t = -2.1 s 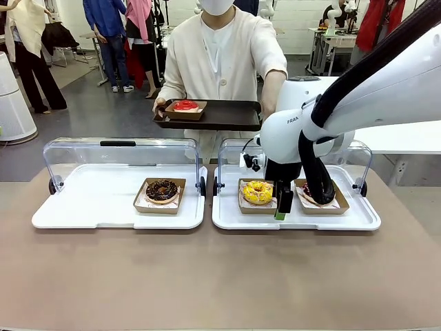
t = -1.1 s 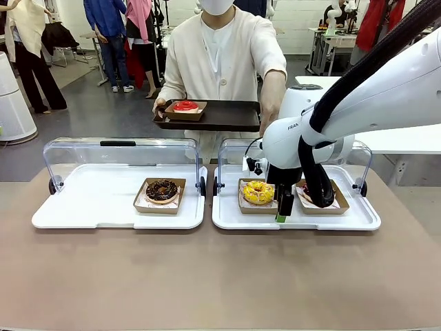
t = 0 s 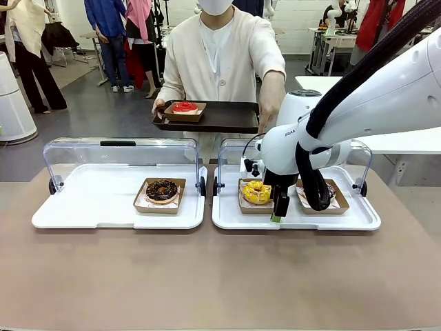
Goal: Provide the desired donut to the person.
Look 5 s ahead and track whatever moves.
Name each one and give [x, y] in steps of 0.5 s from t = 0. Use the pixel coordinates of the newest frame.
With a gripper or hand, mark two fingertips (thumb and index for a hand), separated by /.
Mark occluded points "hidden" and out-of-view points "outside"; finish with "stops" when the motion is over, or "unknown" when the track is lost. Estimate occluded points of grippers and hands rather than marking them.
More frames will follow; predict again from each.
yellow frosted donut in paper box: [259, 196] [259, 196] [259, 196] [259, 196] [259, 196] [258, 196] [260, 174] [263, 152] [258, 137] stops
red glazed donut in paper box: [185, 111] [185, 110] [185, 110] [185, 110] [185, 110] [185, 111] [184, 111] [183, 111] [183, 108] [176, 109] [171, 117]
black serving tray: [208, 117] [208, 116] [208, 116] [208, 116] [209, 117] [209, 117] [208, 117] [207, 117] [207, 114] [203, 116] [201, 123]
hand on the left: [164, 103]/[161, 118] [164, 103]/[161, 117] [164, 103]/[161, 117] [165, 103]/[162, 117] [165, 103]/[162, 117] [165, 104]/[162, 118] [163, 104]/[160, 118] [162, 103]/[158, 118] [161, 101]/[158, 115] [152, 99]/[147, 117] [144, 104]/[139, 125]
hand on the right: [260, 118]/[259, 134] [260, 117]/[259, 134] [260, 117]/[259, 134] [260, 117]/[258, 134] [260, 117]/[258, 133] [262, 117]/[261, 134] outside outside [265, 104]/[267, 121] [267, 102]/[270, 120] [269, 106]/[274, 124]
robot's right gripper: [273, 200]/[275, 221] [274, 200]/[275, 221] [275, 202]/[276, 219] [275, 212]/[275, 216] [275, 214]/[275, 216] [274, 214]/[274, 214] [272, 207]/[271, 207] [282, 166]/[282, 166] [279, 145]/[279, 146] stops

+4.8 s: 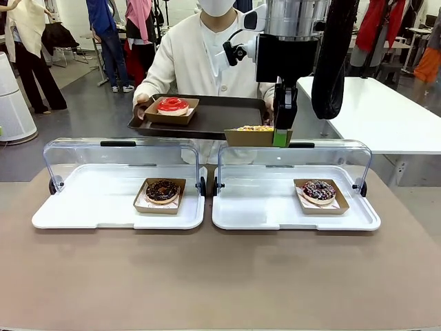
yellow frosted donut in paper box: [258, 137] [258, 137] [256, 134] [249, 126] [239, 115] [235, 117] [234, 121] [234, 123] [234, 124] [232, 121] [237, 112]
red glazed donut in paper box: [172, 110] [170, 121] [169, 121] [168, 120] [169, 117] [169, 117] [168, 118] [167, 118] [166, 119] [164, 117] [175, 109]
black serving tray: [201, 117] [201, 128] [200, 128] [200, 127] [201, 124] [201, 124] [200, 124] [200, 125] [199, 126] [197, 123] [206, 115]
hand on the left: [147, 99]/[141, 118] [143, 107]/[138, 130] [141, 107]/[136, 131] [140, 106]/[135, 130] [141, 104]/[136, 128] [141, 104]/[135, 127] [140, 104]/[135, 128] [139, 105]/[134, 128] [137, 106]/[133, 129] [136, 105]/[131, 127] [148, 98]/[144, 117]
hand on the right: [268, 101]/[272, 119] [270, 108]/[275, 127] [270, 109]/[276, 128] [271, 107]/[275, 128] [273, 104]/[275, 127] [272, 104]/[274, 127] [272, 104]/[274, 127] [272, 105]/[274, 127] [272, 106]/[274, 128] [269, 105]/[272, 125] [269, 100]/[273, 116]
robot's right gripper: [279, 145]/[279, 145] [279, 145]/[279, 145] [279, 145]/[279, 145] [266, 130]/[266, 131] [256, 123]/[256, 124] [252, 123]/[253, 126] [250, 121]/[253, 130] [250, 115]/[255, 130] [251, 114]/[256, 130] [257, 107]/[263, 123] [332, 102]/[342, 119]

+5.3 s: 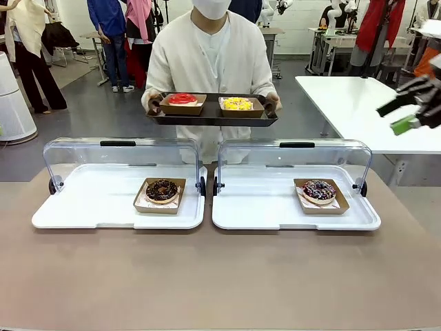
yellow frosted donut in paper box: [241, 106] [269, 98] [298, 90] [304, 85] [330, 88] [350, 95] [365, 100] [371, 108] stops
red glazed donut in paper box: [183, 103] [224, 100] [265, 97] [294, 94] [336, 101] [361, 109] [376, 114] [382, 122] stops
black serving tray: [212, 109] [248, 103] [284, 97] [300, 93] [336, 97] [357, 104] [370, 110] [377, 118] stops
hand on the left: [158, 93]/[153, 110] [203, 94]/[203, 110] [247, 96]/[254, 109] [286, 98]/[290, 108] [334, 107]/[341, 112] [363, 115]/[368, 120] [378, 120]/[384, 126] [387, 128]/[393, 134] stops
hand on the right: [269, 97]/[274, 110] [280, 89]/[288, 97] [290, 81]/[303, 84] [287, 77]/[302, 79] [305, 81]/[320, 80] [324, 85]/[337, 86] [336, 89]/[349, 91] [342, 97]/[355, 100] stops
robot's right gripper: [377, 113]/[390, 129] [412, 129]/[425, 144] [418, 133]/[431, 149] stops

